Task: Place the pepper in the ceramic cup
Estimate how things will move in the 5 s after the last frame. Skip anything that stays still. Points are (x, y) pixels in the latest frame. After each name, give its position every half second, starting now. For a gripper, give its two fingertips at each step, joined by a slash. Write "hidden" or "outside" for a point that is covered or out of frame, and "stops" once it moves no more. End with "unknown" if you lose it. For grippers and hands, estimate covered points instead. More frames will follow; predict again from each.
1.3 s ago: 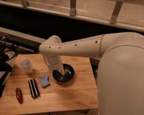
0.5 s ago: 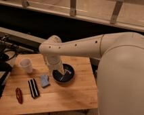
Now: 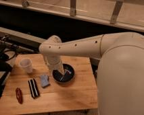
robot's right gripper: (50, 76)/(64, 74) (50, 76)/(64, 74) (48, 76)/(66, 74) (46, 76)/(67, 72) (45, 76)/(65, 71) (43, 77)/(63, 71) (40, 78)/(59, 70) (29, 84)/(50, 75) (8, 98)/(33, 87) (5, 101)/(31, 90) (4, 103)/(30, 91)

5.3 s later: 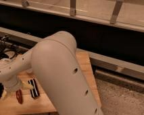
dark red pepper: (19, 96) (19, 96) (19, 96) (19, 96) (19, 96) (19, 96) (19, 96) (17, 96) (15, 97) stops
robot's right gripper: (5, 102)/(31, 91) (5, 102)/(30, 90) outside/(21, 91) outside/(20, 92) outside/(19, 94) (6, 101)/(25, 92) (7, 102)/(26, 93) (11, 100)/(20, 96) (14, 95)/(15, 95) (12, 94)/(14, 93) outside/(14, 92)

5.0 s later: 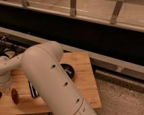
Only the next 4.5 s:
dark red pepper: (15, 96) (14, 97) (14, 97) (13, 97) (13, 98) (13, 97) (12, 95) (12, 92) (11, 84) (8, 73)
robot's right gripper: outside/(14, 92) outside/(15, 92) outside/(18, 93) outside/(19, 97) (4, 105)/(17, 99) (9, 101)/(11, 100) (9, 99)/(11, 98) (8, 97)/(9, 97) (10, 86)/(11, 86) (6, 74)/(9, 73)

